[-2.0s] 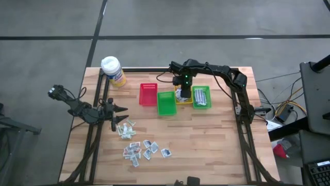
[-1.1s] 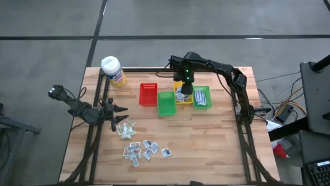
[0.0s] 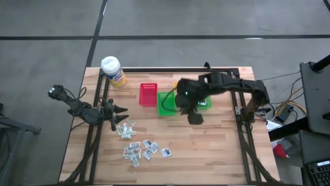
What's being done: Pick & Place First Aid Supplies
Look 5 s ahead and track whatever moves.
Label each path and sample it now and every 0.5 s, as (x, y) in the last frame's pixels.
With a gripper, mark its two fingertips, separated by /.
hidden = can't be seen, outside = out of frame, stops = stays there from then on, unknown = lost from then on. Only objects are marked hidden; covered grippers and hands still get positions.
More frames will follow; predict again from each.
robot's left gripper: (127, 110)/(128, 115) (128, 117)/(128, 123) (128, 123)/(126, 130) stops
robot's right gripper: (182, 114)/(181, 112) (181, 139)/(180, 137) (173, 156)/(172, 154) (166, 160)/(166, 158) (166, 160)/(167, 158) (165, 156)/(165, 152) (166, 154)/(167, 150) (167, 153)/(168, 150) (167, 150)/(168, 147) (168, 148)/(168, 148) (169, 146)/(169, 146)

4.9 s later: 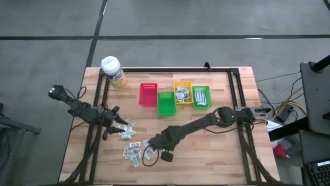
robot's right gripper: (169, 147)/(169, 147) (173, 143)/(173, 143) (180, 136)/(180, 136) (178, 124)/(178, 124) (175, 105)/(175, 105) (178, 89)/(178, 89) (183, 80)/(183, 80) (188, 79)/(188, 79) (187, 84)/(187, 84) (186, 91)/(186, 91) (184, 94)/(184, 94)

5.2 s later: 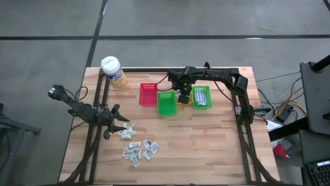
robot's right gripper: (185, 94)/(185, 94) (185, 95)/(185, 93) (187, 94)/(188, 91) (182, 87)/(183, 84) (175, 83)/(176, 81) (175, 99)/(176, 97) (176, 119)/(176, 118) (176, 135)/(175, 133) (170, 148)/(170, 146) (162, 161)/(161, 159) (154, 159)/(153, 158)

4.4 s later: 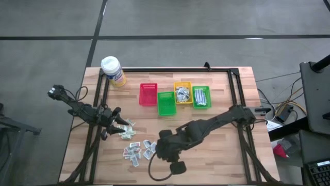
robot's right gripper: (164, 160)/(164, 158) (155, 162)/(155, 160) (151, 153)/(150, 151) (154, 151)/(154, 149) (157, 149)/(157, 148) (165, 145)/(165, 144) (178, 141)/(177, 140) (180, 139)/(180, 138) (178, 141)/(179, 138) (180, 141)/(181, 136) (184, 138)/(185, 132)

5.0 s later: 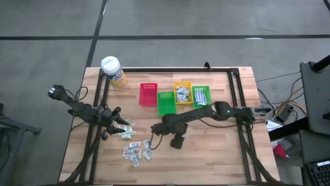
white and blue sachet: hidden hidden (178, 139) (178, 139) (178, 139) (177, 139) (177, 138) (174, 132) stops
robot's right gripper: (184, 138)/(185, 132) (177, 137)/(179, 132) (179, 137)/(181, 132) (179, 139)/(182, 134) (180, 138)/(180, 136) (180, 136)/(180, 136) (179, 132)/(179, 132) (177, 126)/(177, 126) (179, 127)/(179, 126) (180, 132)/(182, 129) (178, 132)/(181, 129)

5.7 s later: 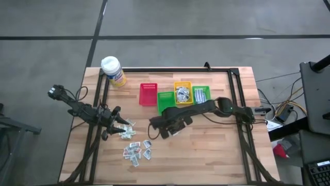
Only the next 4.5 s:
robot's right gripper: (176, 131)/(179, 130) (179, 127)/(181, 126) (188, 124)/(190, 123) (185, 130)/(188, 129) (180, 132)/(182, 132) (178, 135)/(181, 134) (178, 133)/(180, 133) stops

